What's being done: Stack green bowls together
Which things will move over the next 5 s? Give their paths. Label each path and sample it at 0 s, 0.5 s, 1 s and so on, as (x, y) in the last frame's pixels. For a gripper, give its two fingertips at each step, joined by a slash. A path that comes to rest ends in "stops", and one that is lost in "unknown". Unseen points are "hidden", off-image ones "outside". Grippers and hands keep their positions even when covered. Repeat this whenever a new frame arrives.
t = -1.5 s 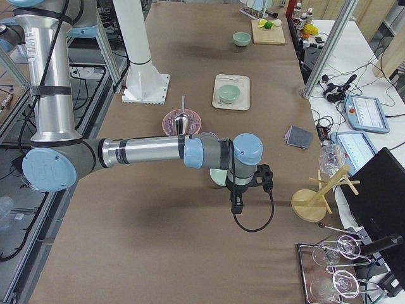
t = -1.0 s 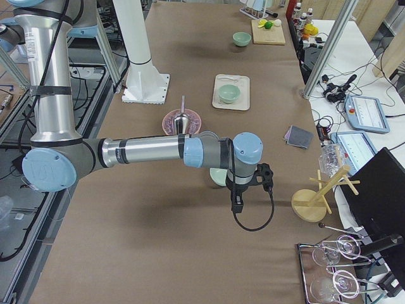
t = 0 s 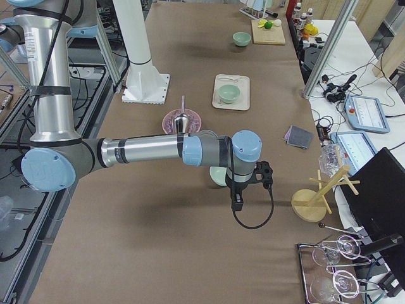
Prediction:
robot's left gripper: outside outside outside outside outside/(238, 1) (247, 6)/(245, 10) (247, 18)/(245, 22) (244, 26)/(242, 30) (243, 30)/(241, 34) (242, 33)/(241, 35) (241, 33)/(240, 36)
robot's right gripper: (232, 184)/(234, 207) (232, 184)/(234, 207) (232, 184)/(235, 207) (233, 183)/(236, 206) (237, 175)/(241, 197) (240, 164)/(246, 185) (247, 159)/(251, 179) (243, 159)/(248, 180) (245, 156)/(250, 176) (248, 154)/(252, 174) (249, 153)/(253, 173)

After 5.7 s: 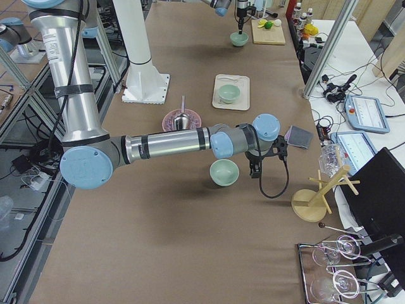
green bowl: (239, 39) (243, 32) (249, 28) (253, 28) (251, 36) (249, 45) (248, 50) (248, 53) (244, 63) (240, 72) (237, 80)
green bowl: (224, 172) (224, 172) (224, 172) (224, 172) (224, 172) (224, 172) (224, 172) (224, 171) hidden hidden (234, 141)
robot's left gripper: (240, 35)/(240, 35) (242, 30)/(242, 30) (249, 24)/(249, 24) (252, 23)/(252, 23) (251, 30)/(251, 30) (247, 42)/(247, 43) (246, 46)/(246, 46) (245, 49)/(245, 49) (241, 59)/(241, 59) (238, 66)/(238, 67) (236, 77)/(236, 77)
robot's right gripper: (249, 154)/(252, 174) (249, 155)/(252, 175) (237, 169)/(241, 187) (223, 177)/(227, 195) (226, 175)/(229, 191) (226, 176)/(229, 192) (226, 183)/(226, 186) (226, 183)/(226, 183) (226, 174)/(226, 174) (230, 165)/(230, 165) (235, 158)/(235, 158)

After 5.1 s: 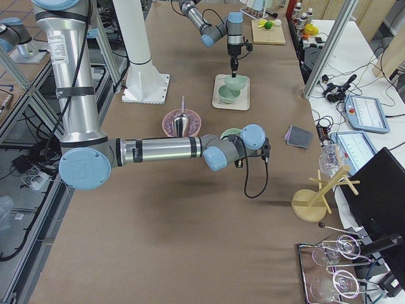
green bowl: (236, 82) (233, 85) (231, 87) (230, 89) (229, 92) (229, 92) (229, 92) hidden hidden hidden hidden
green bowl: (234, 141) (235, 139) (235, 138) (238, 133) (242, 122) (241, 103) (239, 83) (236, 85) (232, 88) (229, 90) (229, 91)
robot's left gripper: (234, 78)/(234, 78) (229, 82)/(229, 82) (229, 82)/(229, 82) (231, 82)/(232, 83) (234, 74)/(238, 77) (242, 54)/(246, 56) (242, 38)/(245, 40) stops
robot's right gripper: (235, 156)/(235, 157) (236, 154)/(236, 155) (237, 154)/(237, 155) (237, 153)/(237, 154) (243, 141)/(243, 142) (247, 109)/(247, 110) (238, 91)/(238, 92) (231, 90)/(231, 91) (230, 93)/(230, 94) stops

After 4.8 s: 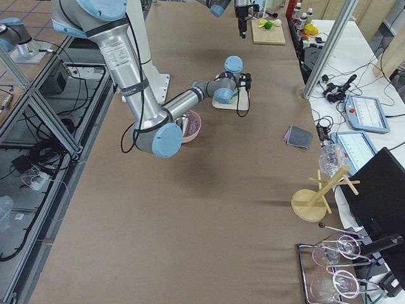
robot's left gripper: (241, 38)/(244, 40) (241, 38)/(244, 40) (241, 38)/(244, 40) (242, 38)/(244, 40) (243, 34)/(245, 36) (249, 15)/(250, 17) outside/(250, 4) outside/(243, 2) outside outside/(237, 0) outside/(235, 1)
robot's right gripper: (228, 95)/(228, 96) (229, 93)/(229, 94) (230, 93)/(230, 96) (231, 86)/(231, 99) (236, 80)/(235, 95) (241, 103)/(241, 118) (240, 142)/(243, 158) (222, 175)/(226, 193) (219, 187)/(223, 207) (214, 194)/(217, 216) (211, 198)/(211, 221)

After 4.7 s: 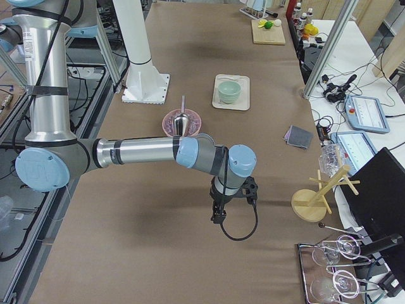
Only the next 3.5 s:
robot's right gripper: (212, 196)/(214, 219) (211, 198)/(211, 221) (216, 199)/(217, 223) (227, 199)/(228, 222) (238, 192)/(240, 215) stops

